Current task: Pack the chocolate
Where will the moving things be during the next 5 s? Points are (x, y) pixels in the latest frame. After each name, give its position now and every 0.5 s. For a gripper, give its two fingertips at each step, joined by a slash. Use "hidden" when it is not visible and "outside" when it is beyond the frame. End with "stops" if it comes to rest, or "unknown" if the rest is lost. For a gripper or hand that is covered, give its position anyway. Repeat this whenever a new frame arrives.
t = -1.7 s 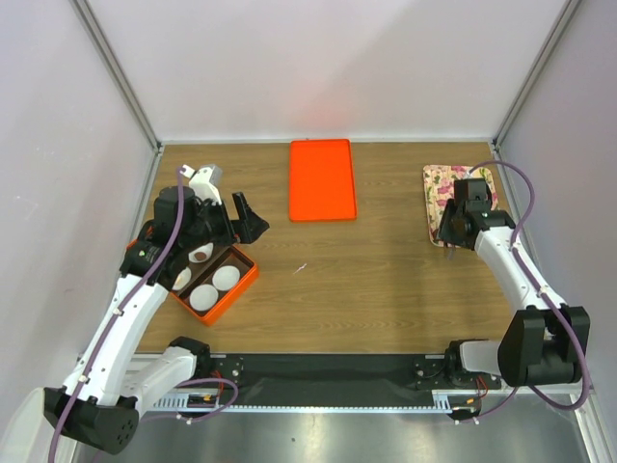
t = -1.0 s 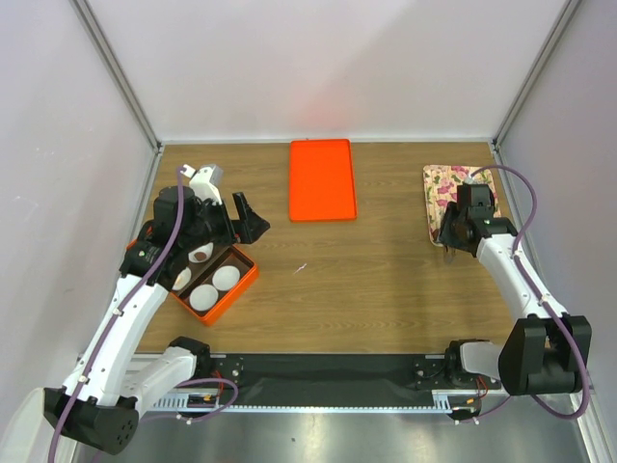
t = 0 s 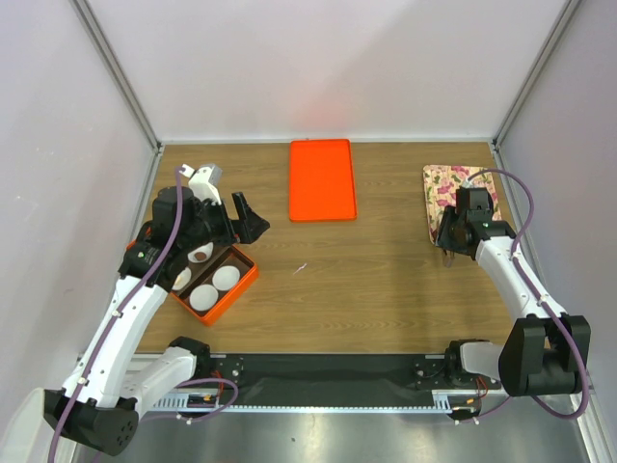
metal tongs: (449, 232) (449, 235) (446, 224) (353, 237) (262, 280) (246, 298) (241, 301) (249, 284) (349, 248) (444, 222) (445, 231)
white chocolate piece: hidden hidden hidden (259, 225) (225, 260) (205, 284) (201, 295) stops
robot's left gripper: (239, 225)/(268, 224) (239, 225)/(268, 224) (231, 209)/(262, 207) (194, 179)/(230, 172) (155, 175)/(194, 163) (158, 178)/(198, 165) (159, 178)/(198, 166) (164, 177)/(203, 166) (210, 199)/(244, 194) (227, 215)/(259, 213) (228, 214)/(259, 212)
robot's right gripper: (440, 242)/(451, 246) (441, 246)/(452, 250) (443, 234)/(452, 236) (362, 229)/(370, 228) (263, 288)/(269, 282) (246, 307)/(251, 301) (244, 311)/(252, 303) (244, 300)/(252, 291) (368, 204)/(381, 203) (433, 234)/(445, 237) (436, 242)/(448, 245)

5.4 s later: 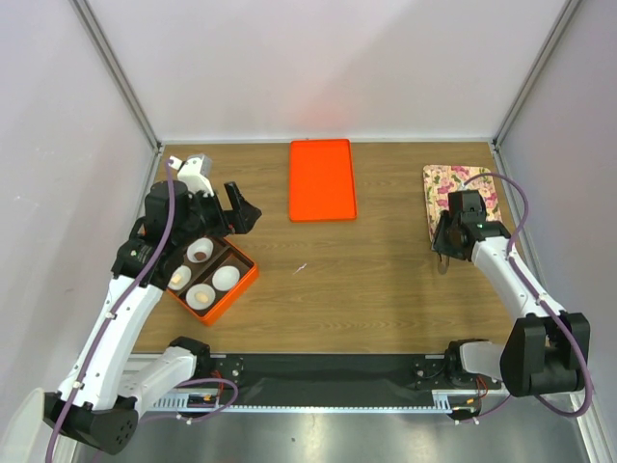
metal tongs: (444, 238) (446, 240) (446, 242) (446, 241) (446, 231) (370, 247) (263, 279) (253, 287) (251, 291) (266, 275) (357, 237)
brown chocolate piece: hidden hidden hidden hidden hidden hidden (224, 262) (221, 270) (221, 276) stops
robot's left gripper: (228, 213)/(259, 212) (227, 213)/(258, 211) (226, 214)/(258, 212) (226, 215)/(257, 213) (222, 196)/(255, 192) (192, 173)/(229, 164) (171, 176)/(210, 165) (169, 179)/(208, 168) (170, 180)/(208, 170) (173, 180)/(211, 170) (204, 199)/(238, 195)
robot's right gripper: (436, 248)/(448, 252) (438, 251)/(449, 254) (437, 254)/(450, 258) (438, 254)/(448, 258) (439, 239)/(448, 242) (351, 233)/(359, 232) (261, 285)/(268, 281) (251, 293)/(259, 288) (253, 300)/(263, 292) (258, 291)/(268, 283) (359, 233)/(370, 232)

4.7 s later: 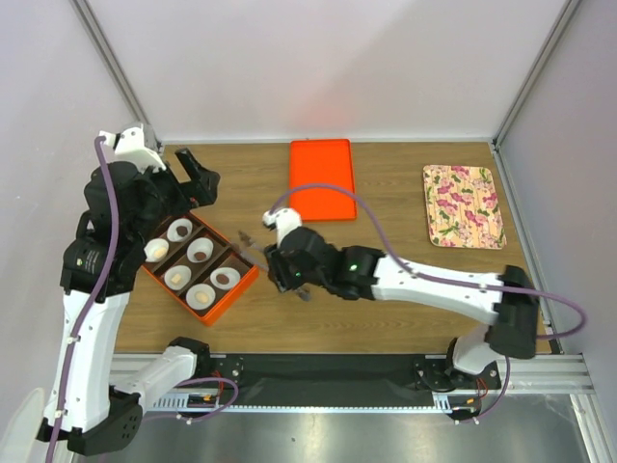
metal tongs: (274, 267) (398, 222) (387, 244) stops
orange box lid: (322, 180) (322, 180) (322, 180) (322, 180) (322, 180) (322, 180) (322, 180) (322, 180) (321, 180) (314, 170) (310, 165)
robot's left gripper: (178, 183)/(216, 174) (216, 210)/(248, 207) (220, 210)/(252, 207) (220, 210)/(251, 206) (220, 210)/(251, 206) (219, 211)/(251, 206) (226, 210)/(256, 205) (219, 205)/(251, 200) (223, 206)/(255, 200) (235, 203)/(265, 196) (252, 196)/(279, 187)
robot's right gripper: (271, 274)/(282, 267) (388, 229)/(400, 230) (380, 245)/(392, 245) (370, 259)/(397, 259) (367, 234)/(392, 234) (358, 254)/(372, 254) (347, 207)/(358, 207) (351, 187)/(358, 186) (353, 188)/(356, 187) (350, 182)/(350, 182) (348, 163)/(348, 163)

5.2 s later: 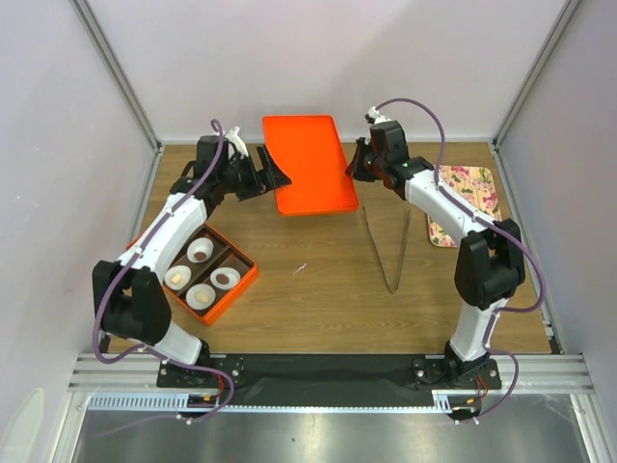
orange box lid: (309, 165) (302, 166) (302, 162) (300, 123) (306, 119) (277, 141) (248, 164) (251, 175) (256, 185) (248, 183) (247, 187)
robot's left gripper: (266, 191)/(289, 182) (288, 190)/(293, 187) (291, 182)/(293, 180) (296, 148)/(297, 145) (300, 148)/(302, 140) (227, 185)/(243, 164) (238, 163)/(249, 143) (244, 187)/(253, 169) (250, 192)/(252, 189) (245, 195)/(247, 192) (242, 194)/(244, 193)
robot's right gripper: (348, 171)/(348, 171) (341, 172)/(342, 172) (344, 155)/(359, 173) (340, 148)/(342, 168) (331, 151)/(331, 154) (312, 150)/(316, 149) (287, 193)/(290, 190) (271, 207)/(274, 203) (258, 247)/(275, 219) (305, 204)/(321, 194) (303, 183)/(308, 191)

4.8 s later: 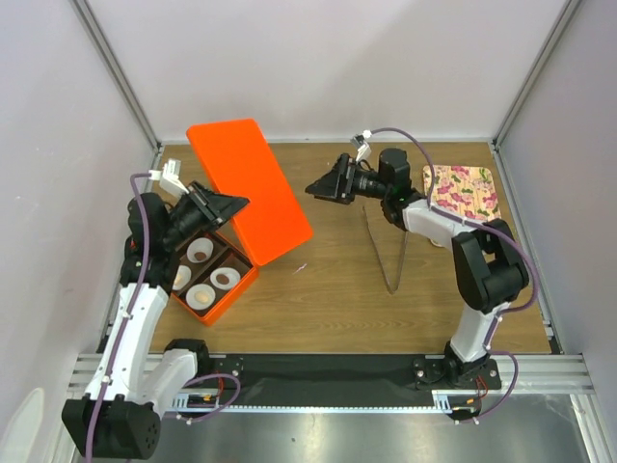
orange box lid: (249, 192) (244, 178) (248, 181) (223, 195) (198, 209) (184, 225) (186, 247) (190, 251) (193, 254) stops
robot's left gripper: (245, 201)/(247, 199) (242, 191)/(243, 190) (238, 195)/(241, 190) (161, 220)/(177, 192) (119, 219)/(141, 188) (143, 209)/(165, 183) (158, 222)/(178, 196) (164, 228)/(184, 204) (165, 232)/(186, 209) (165, 238)/(186, 215) (164, 242)/(186, 219)
robot's right gripper: (306, 189)/(315, 194) (300, 183)/(300, 194) (298, 194)/(298, 195) (276, 197)/(275, 199) (243, 204)/(243, 206) (220, 221)/(221, 223) (222, 244)/(223, 246) (226, 247)/(227, 249) (231, 250)/(232, 252) stops

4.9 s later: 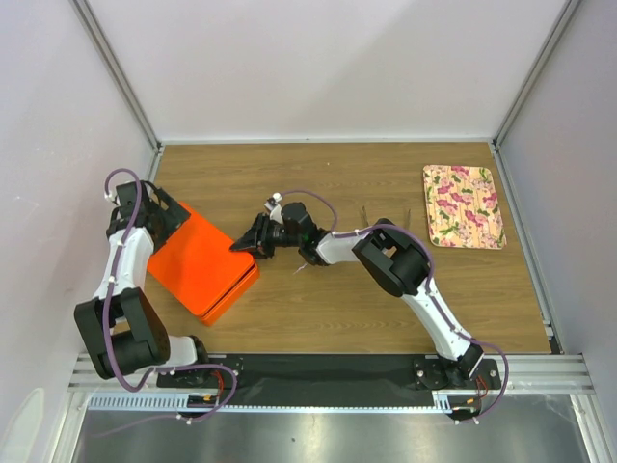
robot's left gripper: (164, 242)/(186, 219) (165, 243)/(186, 220) (168, 247)/(189, 224) (145, 223)/(169, 202) (144, 223)/(166, 207) (153, 241)/(173, 226) (160, 244)/(181, 230) (161, 244)/(181, 229) (162, 245)/(182, 229) (171, 250)/(190, 233) (168, 249)/(188, 233)
robot's right gripper: (232, 248)/(235, 252) (238, 247)/(242, 251) (247, 239)/(252, 242) (269, 246)/(269, 246) (259, 289)/(259, 289) (249, 287)/(249, 287) (246, 286)/(246, 286) (245, 265)/(245, 265) (231, 258)/(231, 258) (238, 267)/(238, 267) (240, 266)/(240, 266)

